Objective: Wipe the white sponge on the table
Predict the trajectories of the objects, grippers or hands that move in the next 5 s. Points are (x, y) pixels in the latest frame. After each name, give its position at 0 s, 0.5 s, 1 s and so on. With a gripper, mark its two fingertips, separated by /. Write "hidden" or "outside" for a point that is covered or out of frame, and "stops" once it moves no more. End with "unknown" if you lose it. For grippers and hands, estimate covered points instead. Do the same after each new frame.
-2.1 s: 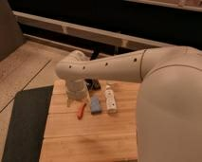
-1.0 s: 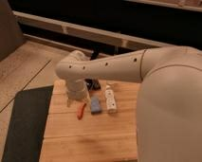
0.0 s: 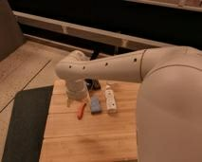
robot's right gripper: (70, 106)/(90, 104) (69, 96)/(88, 94) (74, 92)/(94, 91) (82, 95)/(101, 95) (92, 97)/(110, 99) (91, 99)/(108, 101) (89, 101)/(105, 101) (87, 100)/(103, 101) (86, 98)/(102, 97) (88, 100)/(104, 100) (90, 101)/(105, 101)

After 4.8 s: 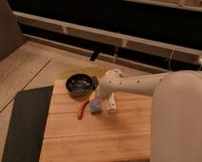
blue-gray sponge: (96, 105) (96, 105) (96, 105) (96, 105) (95, 106) (96, 110) (99, 113) (101, 107) (102, 101) (95, 99) (91, 104)
white patterned bottle: (111, 100) (113, 100) (114, 99) (114, 99) (114, 99) (114, 99) (114, 99) (115, 100) hidden (115, 96) (116, 96)
robot's right gripper: (89, 100)/(105, 100) (91, 102)/(107, 102) (92, 103)/(107, 104) (93, 104)/(100, 104) (95, 105)/(96, 105) (95, 110)/(97, 110) (105, 113)/(106, 113) (108, 105)/(109, 105) (104, 98)/(105, 98) (94, 98)/(95, 98) (92, 104)/(93, 104)

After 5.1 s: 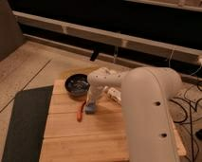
blue-gray sponge: (91, 106) (95, 111) (101, 108) (106, 105) (107, 99) (101, 97) (94, 103) (91, 112) (96, 118) (101, 116) (108, 108)
red chili pepper: (80, 111) (80, 112) (80, 112) (80, 112) (80, 112) (80, 112) (80, 112) (79, 116) stops
white patterned bottle: (116, 96) (119, 97) (120, 97) (122, 97) hidden hidden hidden (120, 96) (121, 96) stops
robot's right gripper: (92, 105)/(94, 105) (98, 110)/(100, 111) (107, 110)/(108, 111) (112, 103)/(113, 103) (107, 97)/(108, 97) (95, 97)/(96, 97) (89, 103)/(91, 103) (90, 111)/(91, 111) (97, 118)/(99, 118) (105, 114)/(106, 114) (109, 105)/(110, 105)

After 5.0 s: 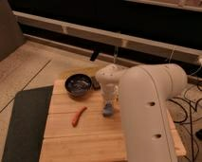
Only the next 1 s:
blue-gray sponge: (108, 108) (98, 104) (98, 106)
white patterned bottle: (122, 96) (118, 94) (120, 95)
robot's right gripper: (109, 105)/(110, 105) (95, 102)/(103, 102) (90, 104)/(108, 104)

